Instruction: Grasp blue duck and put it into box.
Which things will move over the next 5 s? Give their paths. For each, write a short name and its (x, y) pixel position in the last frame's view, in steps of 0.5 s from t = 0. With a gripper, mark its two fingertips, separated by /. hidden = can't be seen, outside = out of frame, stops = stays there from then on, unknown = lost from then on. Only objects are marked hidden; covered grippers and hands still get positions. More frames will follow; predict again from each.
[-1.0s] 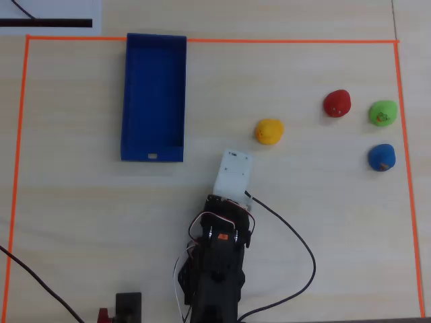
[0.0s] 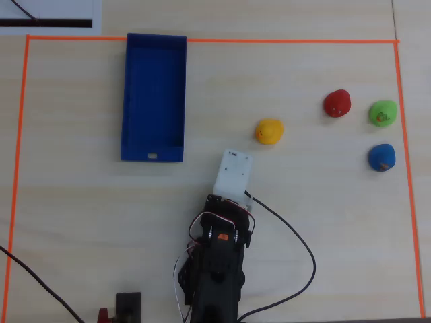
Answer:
gripper: (225, 204)/(223, 203) (219, 203)/(217, 202) (220, 203)/(219, 203) (332, 142)/(313, 124) (407, 162)/(384, 130) (404, 170)/(385, 140) (401, 173)/(384, 143) (391, 163)/(375, 134) (401, 159)/(399, 156) (398, 157)/(398, 155) (279, 111)/(278, 109)

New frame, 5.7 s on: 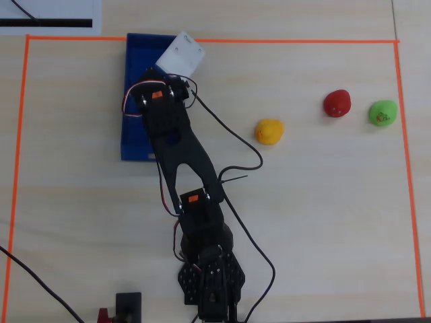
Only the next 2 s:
gripper: (160, 93)/(158, 91) (178, 106)/(156, 86) (226, 152)/(226, 152) (218, 201)/(218, 201) (218, 202)/(217, 202)

